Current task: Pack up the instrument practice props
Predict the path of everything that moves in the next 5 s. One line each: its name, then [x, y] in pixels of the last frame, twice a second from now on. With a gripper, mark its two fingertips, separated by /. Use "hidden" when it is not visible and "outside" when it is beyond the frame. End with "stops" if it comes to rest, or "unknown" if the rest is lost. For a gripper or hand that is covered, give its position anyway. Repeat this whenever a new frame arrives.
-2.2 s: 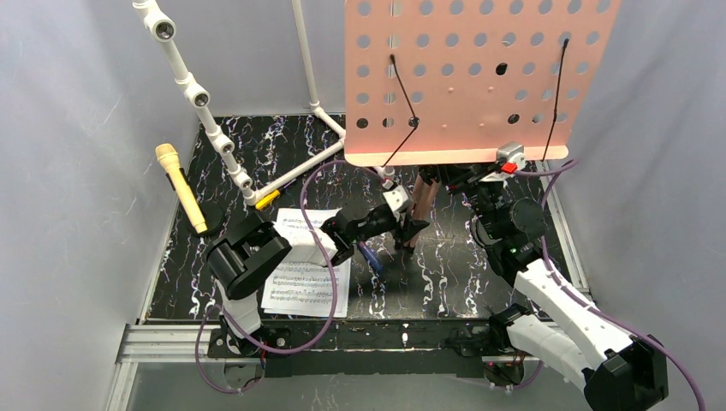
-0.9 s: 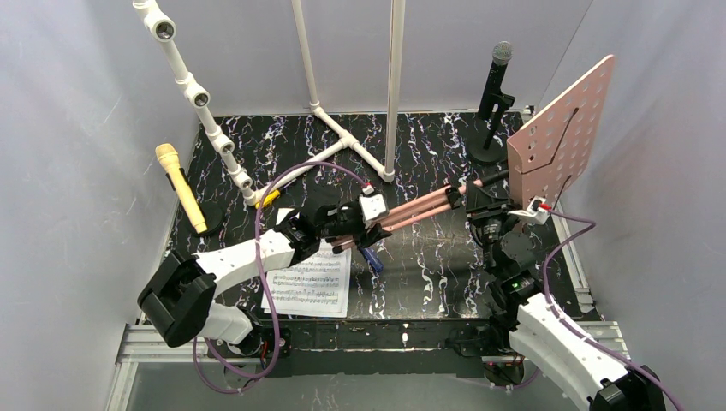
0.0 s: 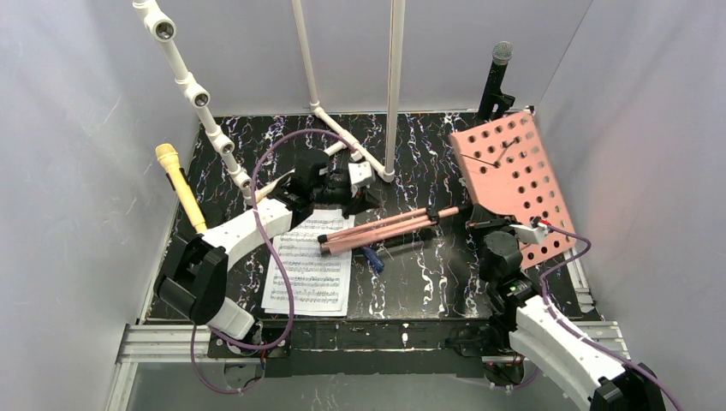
black microphone with silver head: [495, 81] [488, 73] [488, 73] [488, 73] [488, 73] [488, 73] [488, 73] [488, 73] [488, 73] [490, 65] [496, 39]
black round-base microphone stand: [490, 132] [482, 125] [482, 125] [482, 125] [482, 125] [482, 125] [482, 125] [482, 125] [482, 125] [481, 118] [476, 102]
robot's left gripper: [381, 205]/[381, 206] [379, 193]/[381, 202] [335, 197]/[350, 210] [305, 243]/[323, 245] [301, 255]/[320, 252] [301, 256]/[319, 253] [294, 241]/[317, 238] [270, 196]/[303, 198] [260, 195]/[294, 198] stops
robot's right gripper: [479, 205]/[479, 205] [470, 205]/[472, 207] [416, 206]/[444, 205] [365, 226]/[386, 203] [365, 220]/[385, 197] [368, 199]/[392, 182] [394, 164]/[425, 152] [468, 126]/[500, 127] [474, 117]/[501, 119] [478, 107]/[487, 107] [479, 78]/[487, 77]

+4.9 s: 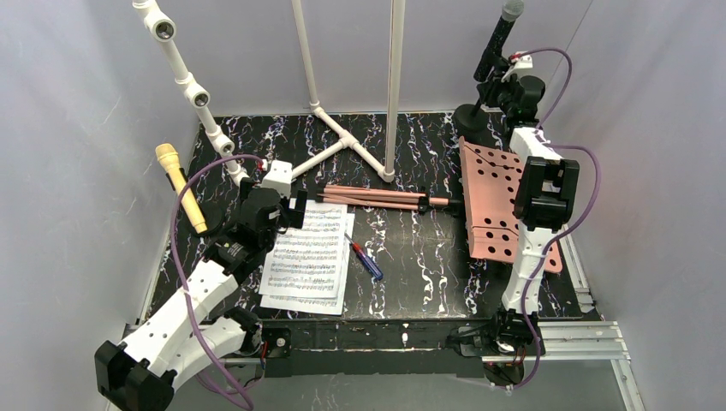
black microphone with silver head: [498, 40] [487, 37] [461, 94] [433, 155] [411, 180] [400, 191] [394, 197] stops
black round-base microphone stand: [478, 102] [467, 103] [443, 164] [425, 223] [412, 244] [406, 248] stops
robot's left gripper: [261, 196]/[295, 201] [260, 194]/[295, 199] [269, 196]/[304, 203] [273, 199]/[307, 206] [282, 199]/[314, 211] [295, 202]/[324, 218] [316, 206]/[339, 228] [343, 210]/[363, 230] [359, 205]/[380, 224] [373, 200]/[392, 218] [386, 189]/[402, 207]
robot's right gripper: [480, 83]/[487, 83] [466, 84]/[475, 83] [442, 156]/[450, 151] [420, 215]/[427, 209] [405, 228]/[412, 223] [398, 229]/[405, 223] [398, 237]/[419, 219] [401, 230]/[425, 211] [400, 231]/[418, 214] stops

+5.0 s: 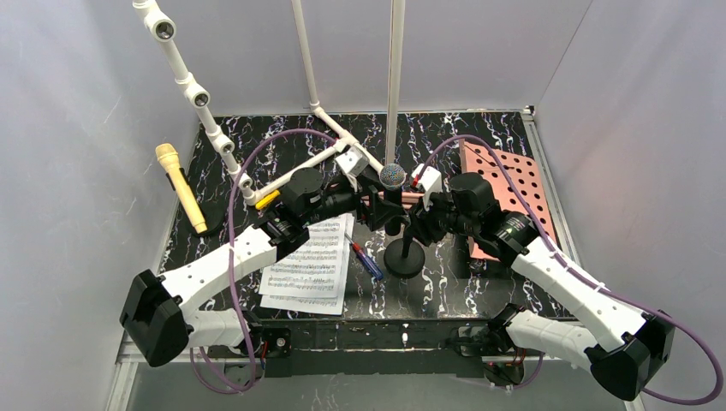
black microphone with silver head: [392, 198] [392, 197] [392, 198] [392, 199] [392, 199] [392, 199] [390, 200] [389, 201] [367, 185] [344, 177] [349, 204]
robot's left gripper: [387, 188]/[403, 206] [398, 192]/[405, 202] [400, 195]/[406, 204] [400, 195]/[406, 204] [400, 195]/[406, 204] [400, 195]/[406, 204] [399, 195]/[405, 203] [395, 195]/[401, 204] [379, 186]/[387, 193] [346, 166]/[354, 171] [352, 197]/[360, 199]

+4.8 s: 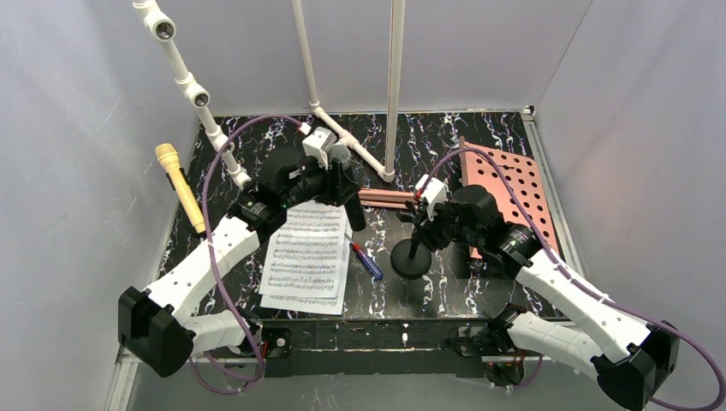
black microphone with silver head: [348, 187] [350, 241] [359, 252] [374, 249] [372, 252] [364, 255] [363, 253] [361, 251] [358, 250] [356, 251] [377, 248]
black round-base microphone stand: [412, 248] [414, 247] [415, 245] [418, 243] [419, 243] [420, 243] [421, 243] stops
blue and red screwdriver: [364, 258] [364, 258] [367, 258] [374, 253] [377, 252] [379, 251] [382, 249] [383, 248] [385, 246] stops
robot's left gripper: [350, 182]/[359, 185] [350, 232]/[359, 232] [360, 244]/[370, 243] [386, 236]/[395, 236] [358, 250]/[367, 249] [358, 255]/[367, 254] [375, 242]/[384, 241] [357, 245]/[366, 243] [361, 243]/[370, 241] stops
robot's right gripper: [413, 233]/[422, 221] [416, 232]/[426, 221] [417, 233]/[427, 221] [419, 232]/[429, 220] [419, 231]/[430, 220] [420, 232]/[431, 221] [420, 232]/[431, 221] [422, 231]/[433, 220] [417, 232]/[437, 214] [414, 232]/[435, 215] [416, 235]/[438, 221]

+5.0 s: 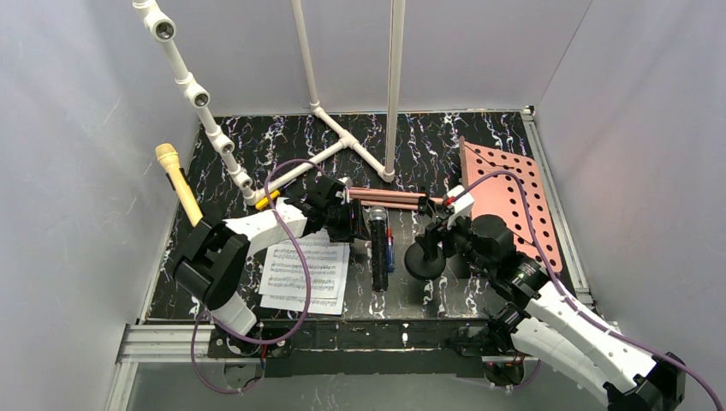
black round-base microphone stand: [425, 245] [425, 245] [425, 245] [444, 239] [450, 236] [455, 234] stops
robot's left gripper: [357, 240]/[369, 237] [344, 224]/[361, 222] [287, 197]/[321, 200] [253, 202]/[290, 204] [243, 200]/[281, 200] [238, 201]/[276, 199] [219, 204]/[257, 195] [181, 212]/[217, 192] [158, 202]/[184, 175] [162, 188]/[184, 165] [170, 186]/[183, 176]
robot's right gripper: [416, 236]/[438, 222] [420, 232]/[434, 224] [420, 231]/[434, 223] [439, 214]/[456, 208] [448, 203]/[466, 201] [452, 199]/[476, 200] [459, 190]/[496, 189] [472, 200]/[509, 195] stops

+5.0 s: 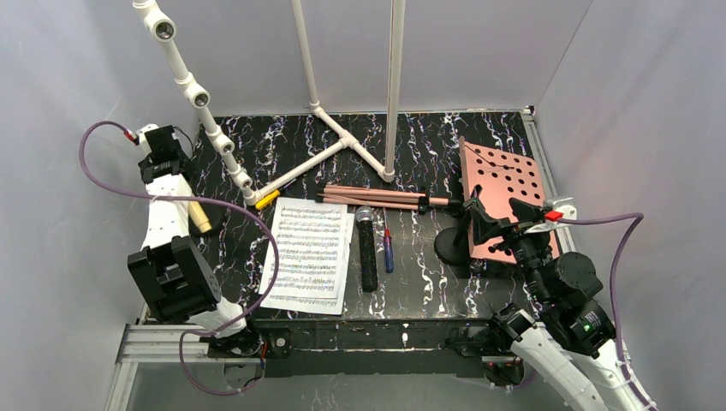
cream-yellow microphone: [184, 188] [186, 195] [196, 212] [240, 220] [294, 216] [368, 230] [391, 233] [407, 236] [410, 238] stops
black round-base microphone stand: [201, 211] [199, 201] [221, 220] [272, 237] [327, 244] [378, 263] [397, 263] [410, 263] stops
robot's left gripper: [170, 186]/[182, 176] [162, 187]/[173, 176] [180, 201]/[193, 190] [240, 205]/[255, 203] [305, 199]/[315, 203] [380, 222]/[388, 233] [416, 227]/[422, 240] [423, 229]/[429, 241] [433, 242]/[438, 255] [431, 237]/[436, 250] [429, 226]/[437, 247]
robot's right gripper: [473, 205]/[509, 198] [469, 204]/[505, 197] [466, 202]/[503, 197] [465, 204]/[502, 199] [452, 211]/[484, 201] [433, 218]/[459, 206] [430, 221]/[451, 212] [424, 225]/[443, 218] [430, 222]/[448, 215] [429, 221]/[448, 217] [424, 223]/[441, 219]

